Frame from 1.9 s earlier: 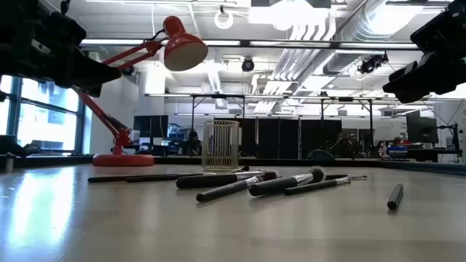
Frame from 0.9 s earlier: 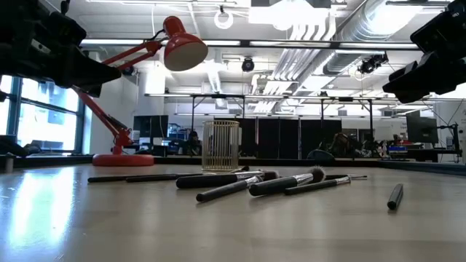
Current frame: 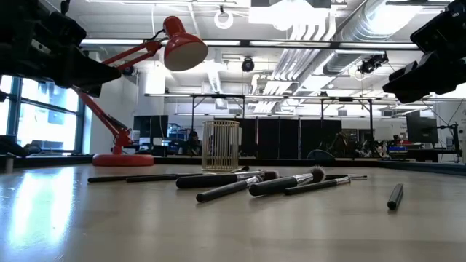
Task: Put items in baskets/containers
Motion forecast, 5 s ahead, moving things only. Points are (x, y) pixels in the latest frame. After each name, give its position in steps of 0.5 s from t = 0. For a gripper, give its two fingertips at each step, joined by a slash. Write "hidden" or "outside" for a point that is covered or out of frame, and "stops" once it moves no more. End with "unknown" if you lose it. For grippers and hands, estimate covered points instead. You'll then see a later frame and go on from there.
robot's right gripper: (386, 89)/(386, 89) (386, 89)/(386, 89) (386, 89)/(386, 89) (386, 89)/(386, 89) (385, 87)/(385, 87) (375, 15)/(375, 15) (335, 31)/(335, 31) (348, 80)/(348, 81) (370, 143)/(365, 142) (375, 181)/(369, 179) (369, 184)/(363, 182)

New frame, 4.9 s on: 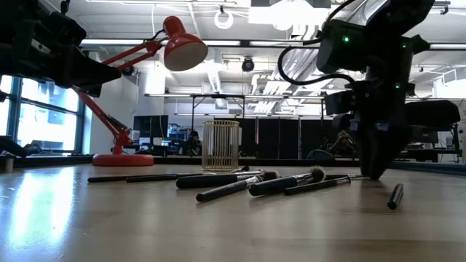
thin black makeup brush: (325, 177) (324, 177) (323, 175) (323, 175) (323, 170) (321, 168) (311, 156) (300, 143) (290, 131) stops
robot's left gripper: (117, 77)/(117, 77) (117, 77)/(117, 77) (119, 79)/(119, 79) (123, 74)/(122, 74) (149, 81)/(149, 81) (220, 81)/(220, 81) (264, 108)/(264, 109) (272, 129)/(275, 135) (262, 132)/(264, 139) (266, 130)/(268, 136) (267, 133)/(267, 134)
robot's right gripper: (371, 184)/(365, 182) (367, 183)/(366, 183) (367, 183)/(367, 183) (367, 183)/(367, 183) (367, 175)/(367, 175) (366, 174)/(366, 174) (360, 172)/(360, 172) (347, 163)/(347, 163) (328, 141)/(328, 141) stops

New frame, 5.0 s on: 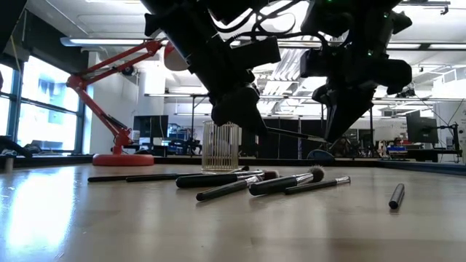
thin black makeup brush: (290, 133) (261, 154) (242, 133) (255, 82) (268, 62) (269, 64) (280, 87) (270, 86) (241, 77) (227, 107) (217, 134)
robot's left gripper: (267, 133)/(267, 134) (255, 147)/(255, 147) (235, 141)/(235, 141) (259, 75)/(260, 75) (266, 71)/(267, 70) (268, 71)/(269, 70) (269, 77)/(274, 72) (233, 88)/(241, 86) (182, 118)/(187, 117) (182, 127)/(187, 125) (182, 127)/(187, 125)
robot's right gripper: (329, 142)/(329, 142) (343, 146)/(338, 146) (347, 133)/(347, 135) (312, 71)/(313, 80) (283, 44)/(285, 53) (286, 45)/(288, 53) (287, 59)/(287, 59) (277, 61)/(277, 62) (242, 39)/(242, 40) (216, 97)/(217, 98) (221, 102)/(225, 103)

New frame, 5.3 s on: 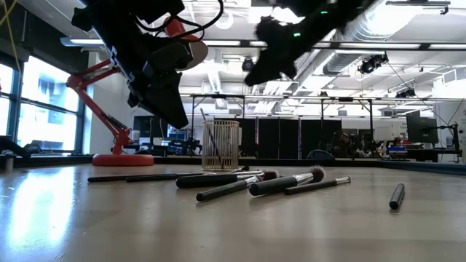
thick black makeup brush: (227, 179) (227, 179) (227, 179) (222, 179) (216, 179) (211, 178) (208, 177) (215, 159) (232, 102) (218, 74) (220, 85)
robot's left gripper: (183, 127)/(187, 125) (212, 98)/(217, 92) (241, 118)/(247, 118) (257, 142)/(264, 141) (259, 170)/(266, 171) (257, 176)/(264, 177) (244, 192)/(247, 194) (270, 157)/(271, 158) (256, 87)/(257, 87) (214, 41)/(215, 39) (223, 64)/(224, 63)
robot's right gripper: (246, 82)/(248, 83) (326, 102)/(326, 102) (336, 97)/(335, 97) stops

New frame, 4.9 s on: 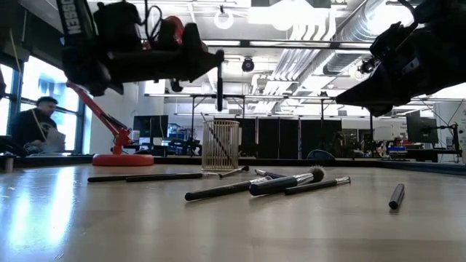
thick black makeup brush: (220, 81) (219, 103) (220, 135) (221, 141) stops
robot's left gripper: (222, 62)/(223, 60) (224, 84)/(225, 83) (222, 95)/(228, 92) (249, 93)/(249, 92) (245, 114)/(245, 114) (182, 153)/(182, 153) (155, 147)/(155, 147) (153, 145)/(153, 145) stops
robot's right gripper: (336, 99)/(336, 99) (337, 104)/(337, 104) (337, 104)/(337, 104) (338, 106)/(338, 106) (338, 108)/(337, 108) (337, 107)/(337, 108) (321, 80)/(321, 80) (260, 86)/(260, 86) (257, 139)/(262, 140) (254, 155)/(260, 155) (257, 169)/(263, 169)

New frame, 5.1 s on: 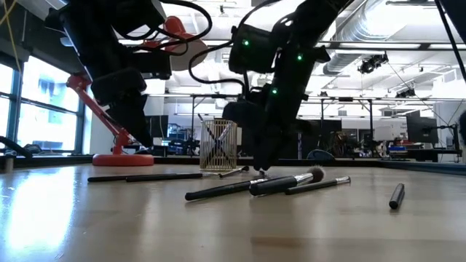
slim black makeup brush: (280, 178) (282, 178) (291, 171) (290, 152) (277, 111) (252, 87) (223, 79) (221, 93) (222, 114) (220, 125) (220, 140)
robot's left gripper: (151, 146)/(151, 146) (151, 145)/(151, 145) (152, 145)/(152, 145) (152, 145)/(152, 145) (154, 144)/(154, 144) (164, 139)/(164, 139) stops
robot's right gripper: (257, 169)/(264, 169) (258, 181)/(262, 180) (258, 175)/(258, 175) (254, 144)/(254, 144) (254, 102)/(254, 102) (249, 49)/(249, 49) (218, 49)/(218, 49) (214, 65)/(214, 65) (212, 86)/(212, 86) (213, 96)/(214, 96) (224, 80)/(227, 79)

